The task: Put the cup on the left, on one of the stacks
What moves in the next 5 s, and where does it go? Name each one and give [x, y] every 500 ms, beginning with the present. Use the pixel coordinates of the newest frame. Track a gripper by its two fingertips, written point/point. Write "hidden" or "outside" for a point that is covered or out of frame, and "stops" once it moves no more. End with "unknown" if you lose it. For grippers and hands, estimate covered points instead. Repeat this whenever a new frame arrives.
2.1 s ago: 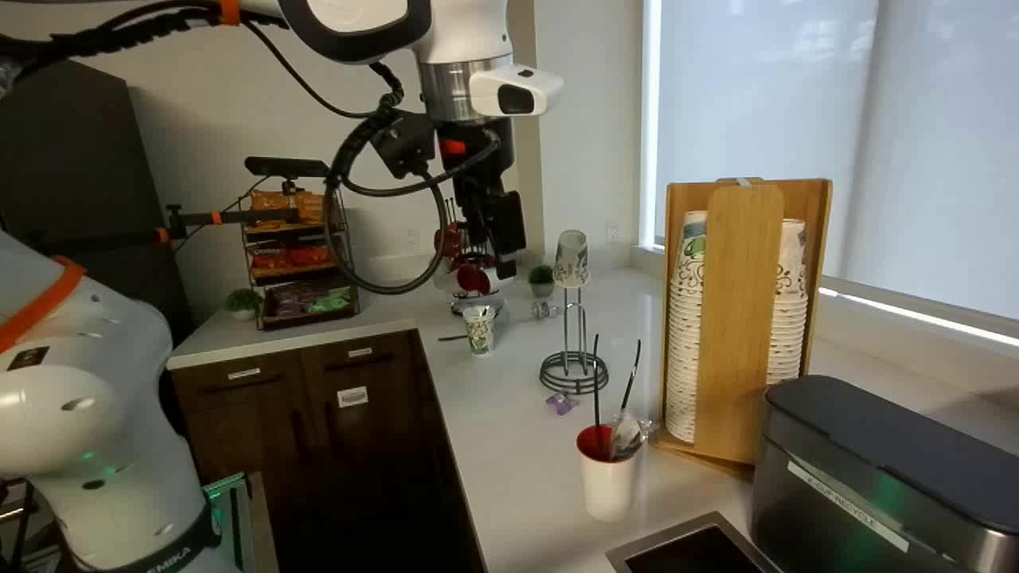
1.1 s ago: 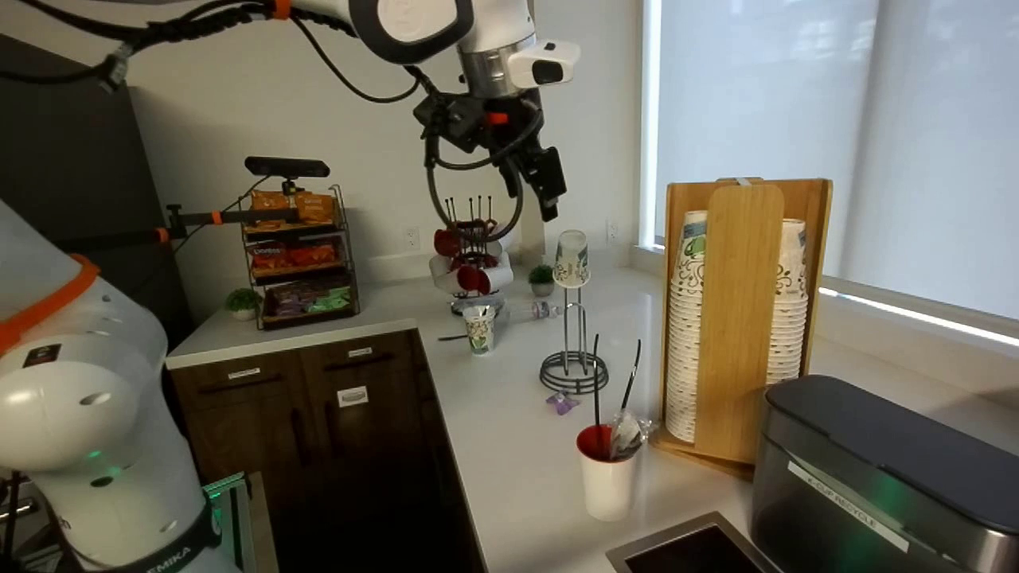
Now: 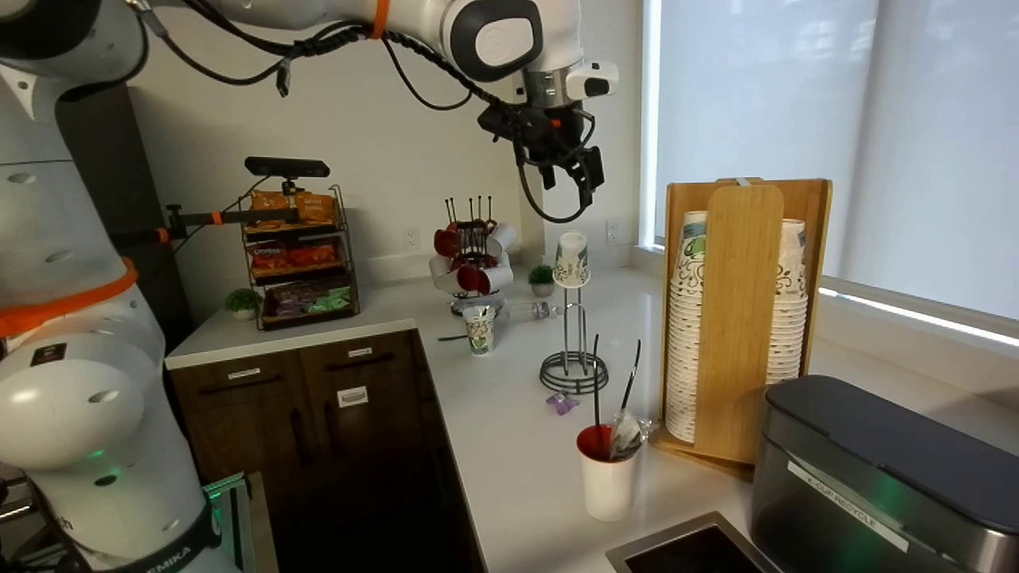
patterned white paper cup: [572, 259] [572, 259] [572, 259] [572, 259] [572, 259] [571, 259] [569, 241] [567, 198] [576, 135] [601, 80] [625, 53]
gripper: [586, 207]/[552, 191] [593, 229]/[561, 213] [591, 235]/[560, 218] [591, 250]/[562, 231] [586, 251]/[558, 232] [585, 249]/[565, 235] [585, 240]/[567, 228] [573, 203]/[555, 194] [583, 111]/[564, 113] [606, 34]/[588, 41] [615, 19]/[598, 26]

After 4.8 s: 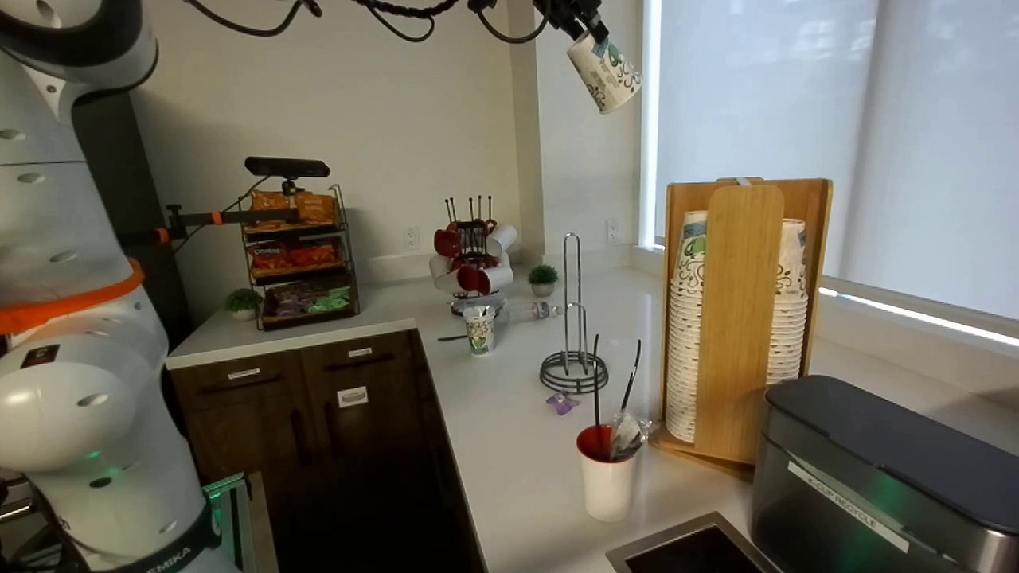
patterned white paper cup: [605, 73] [655, 23] [678, 47] [689, 63] [692, 92] [694, 125] [696, 142] [703, 150] [703, 178] [699, 209] [699, 209]
gripper: [606, 38]/[588, 44] outside [678, 8]/[671, 4] [685, 20]/[679, 16] [703, 84]/[705, 75] [696, 118]/[701, 107] [697, 113]/[701, 102] [708, 126]/[712, 114] [709, 133]/[715, 118] [711, 139]/[718, 122] [679, 148]/[695, 136]

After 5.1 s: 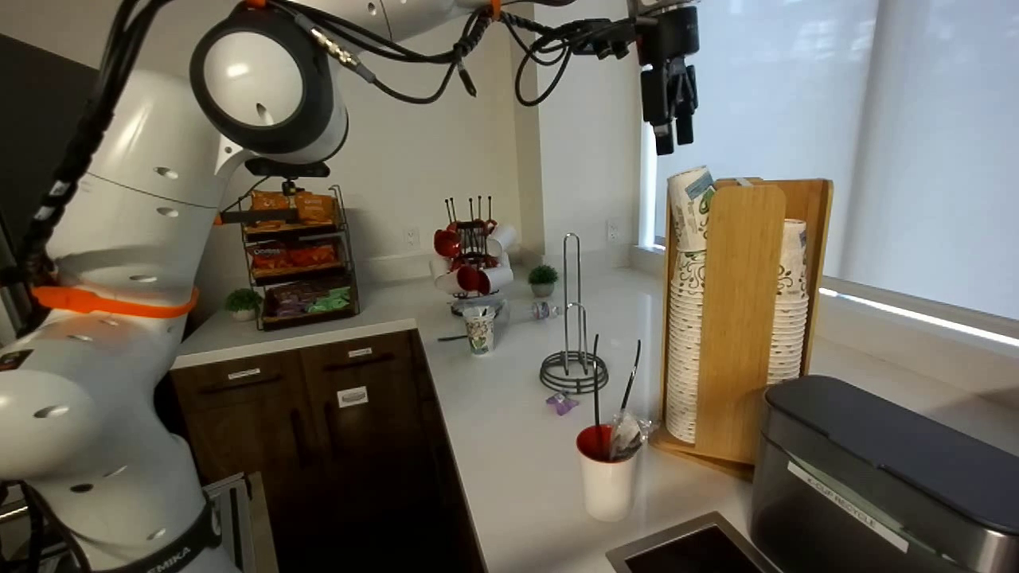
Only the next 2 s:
patterned white paper cup: [699, 209] [699, 209] [701, 213] [704, 232] [705, 242]
gripper: [669, 155]/[688, 145] [671, 164]/[690, 156] [681, 185]/[697, 176] [733, 198]/[746, 184] [705, 193]/[711, 181]

